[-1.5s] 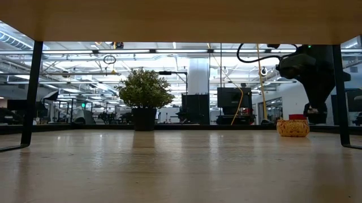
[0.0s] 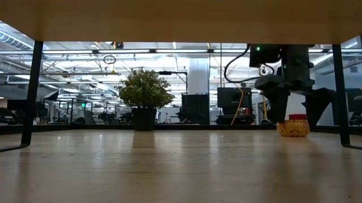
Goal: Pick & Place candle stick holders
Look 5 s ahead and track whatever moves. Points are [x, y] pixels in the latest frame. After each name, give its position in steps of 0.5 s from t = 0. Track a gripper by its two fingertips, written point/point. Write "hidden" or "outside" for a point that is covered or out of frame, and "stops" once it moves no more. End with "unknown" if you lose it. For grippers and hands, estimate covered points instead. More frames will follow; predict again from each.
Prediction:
orange patterned candle holder: [293, 128] [287, 125] [280, 121] [268, 111] [233, 75] [205, 44] [206, 39] hidden hidden hidden hidden
black robot gripper: [279, 124]/[312, 126] [273, 121]/[304, 123] [267, 119]/[296, 119] [256, 109]/[282, 111] [224, 69]/[244, 80] [199, 35]/[211, 53] [198, 29]/[207, 48] outside outside outside outside

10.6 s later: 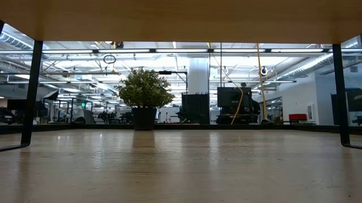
black robot gripper: outside outside outside outside outside outside outside [118, 52]/[138, 60] [126, 53]/[147, 63] [137, 55]/[159, 65] [144, 56]/[166, 67]

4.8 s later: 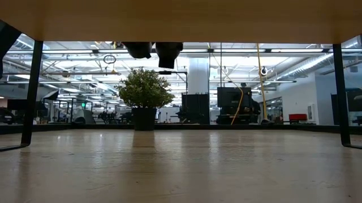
black robot gripper: [144, 56]/[166, 67] [145, 56]/[166, 67] [149, 52]/[165, 68] [149, 52]/[163, 69] [148, 51]/[160, 69] [148, 51]/[159, 68] [148, 51]/[159, 68] [148, 51]/[161, 67] [149, 50]/[164, 63] [148, 44]/[165, 55] [144, 36]/[159, 48]

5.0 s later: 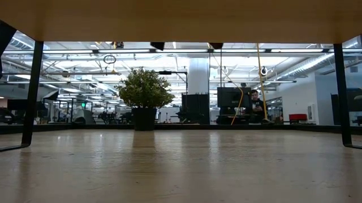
black robot gripper: [144, 36]/[159, 48] outside outside outside outside [201, 33]/[205, 48] [199, 33]/[203, 48] [197, 34]/[201, 50] [196, 34]/[199, 50] stops

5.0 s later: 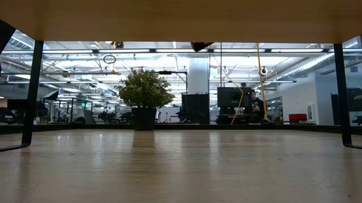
black robot gripper: [193, 35]/[197, 51] [193, 35]/[197, 51] [193, 35]/[197, 51] [192, 35]/[196, 51] [190, 34]/[194, 51] [189, 31]/[192, 49] [191, 25]/[195, 44] outside outside [204, 29]/[208, 47] [201, 31]/[206, 48]

